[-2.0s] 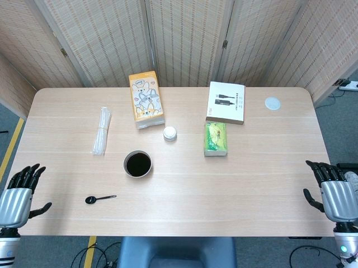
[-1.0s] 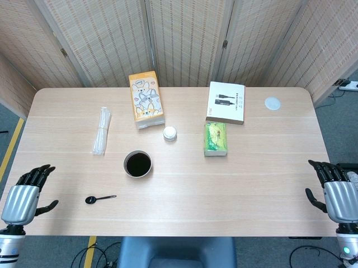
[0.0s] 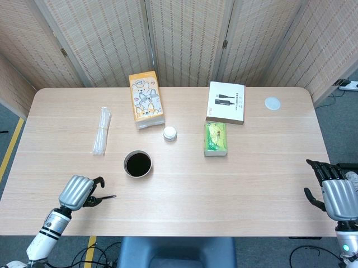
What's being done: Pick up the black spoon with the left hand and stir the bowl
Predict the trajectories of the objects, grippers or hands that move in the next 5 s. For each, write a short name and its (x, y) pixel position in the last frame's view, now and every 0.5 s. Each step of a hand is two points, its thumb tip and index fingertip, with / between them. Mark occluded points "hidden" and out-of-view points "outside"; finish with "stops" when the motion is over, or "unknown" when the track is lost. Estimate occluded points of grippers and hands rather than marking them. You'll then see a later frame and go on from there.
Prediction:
black spoon: (100, 199) (100, 199) (100, 199) (100, 199) (100, 199) (101, 199) (101, 199) (99, 197) (97, 192) (97, 183) (113, 172)
left hand: (101, 200)/(103, 187) (107, 203)/(107, 192) (113, 199)/(113, 193) (111, 200)/(112, 194) (109, 200)/(110, 194) (110, 201)/(111, 196) (111, 200)/(111, 196) (109, 198)/(109, 194) (107, 192)/(106, 189) (108, 182)/(106, 179) (123, 171)/(121, 168)

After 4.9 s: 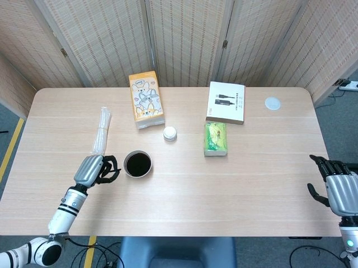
black spoon: (107, 173) (136, 167) (143, 167) (142, 163) (138, 165) (145, 165) (139, 161) (138, 165) stops
left hand: (118, 171)/(116, 169) (145, 170)/(144, 166) (153, 167)/(151, 164) (152, 162)/(149, 160) (149, 165)/(147, 161) (156, 165)/(153, 162) (148, 160)/(146, 157) (148, 165)/(146, 161) stops
right hand: (309, 184)/(310, 155) (310, 183)/(311, 155) (310, 184)/(311, 155) (311, 184)/(313, 155) (310, 183)/(311, 154) (314, 185)/(317, 156) (315, 185)/(317, 156) (314, 185)/(316, 156) (317, 187)/(320, 158) (318, 187)/(321, 158) (319, 188)/(323, 158)

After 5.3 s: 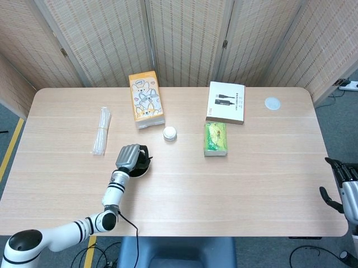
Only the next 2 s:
left hand: (149, 160)/(147, 157) (148, 162)/(146, 159) (148, 162)/(146, 158) (145, 160)/(142, 157) (141, 162)/(138, 145)

